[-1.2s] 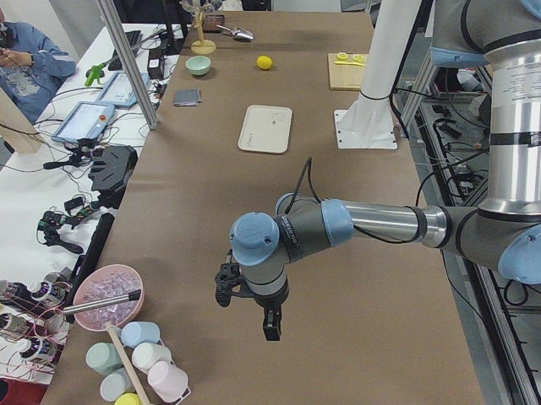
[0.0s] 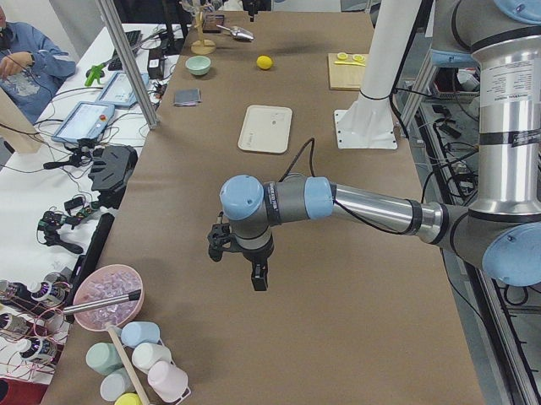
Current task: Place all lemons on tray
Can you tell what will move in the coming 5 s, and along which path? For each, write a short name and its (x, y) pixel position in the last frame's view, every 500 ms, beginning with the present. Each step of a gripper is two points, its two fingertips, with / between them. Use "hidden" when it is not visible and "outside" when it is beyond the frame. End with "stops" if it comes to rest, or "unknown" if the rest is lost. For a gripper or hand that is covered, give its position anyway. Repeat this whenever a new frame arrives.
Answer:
yellow lemon: (265, 62) (265, 62) (265, 62) (265, 62) (265, 62) (262, 63) (256, 67) (252, 72) (258, 92) hidden hidden
green lime: hidden hidden (259, 225) (259, 225) (259, 225) (259, 225) (259, 225) (258, 223) (250, 206) (238, 181) (225, 151)
robot's left gripper: (264, 286)/(265, 255) (258, 258)/(258, 233) (256, 237)/(253, 216) (249, 225)/(246, 206) (254, 226)/(254, 206) (261, 235)/(264, 215) (262, 239)/(265, 221) (263, 235)/(265, 224) (260, 218)/(262, 208) (235, 176)/(237, 167) (230, 158)/(232, 149)
robot's right gripper: (253, 23)/(257, 16) (253, 44)/(259, 38) (258, 58)/(263, 52) (263, 64)/(266, 57) (265, 68)/(268, 60) (263, 66)/(265, 60) (256, 60)/(257, 55) (253, 80)/(254, 75) (261, 105)/(261, 100) (264, 110)/(264, 105) (267, 113)/(267, 105)

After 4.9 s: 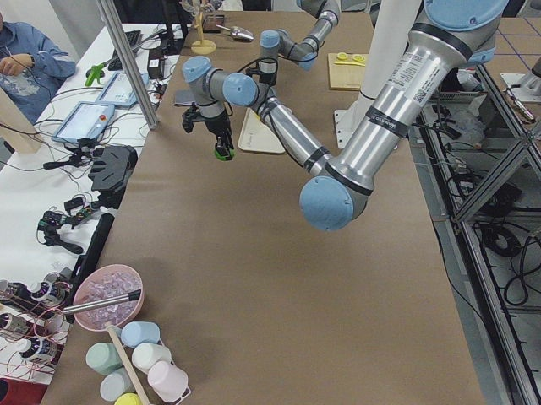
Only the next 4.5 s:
green lime: (224, 154) (229, 134) (237, 121) (245, 125) (253, 132) (258, 137) stops
robot's left gripper: (230, 160)/(232, 151) (237, 140)/(237, 131) (245, 126)/(244, 119) (249, 129)/(248, 122) (259, 139)/(259, 132) (262, 143)/(261, 134) (256, 140)/(254, 126) (249, 178)/(253, 162) (241, 231)/(247, 210) (256, 299)/(263, 269)
robot's right gripper: (267, 113)/(267, 105) (258, 98)/(259, 91) (246, 51)/(249, 45) (252, 33)/(253, 25) (253, 15)/(254, 7) (261, 10)/(263, 2) (264, 8)/(267, 1) stops

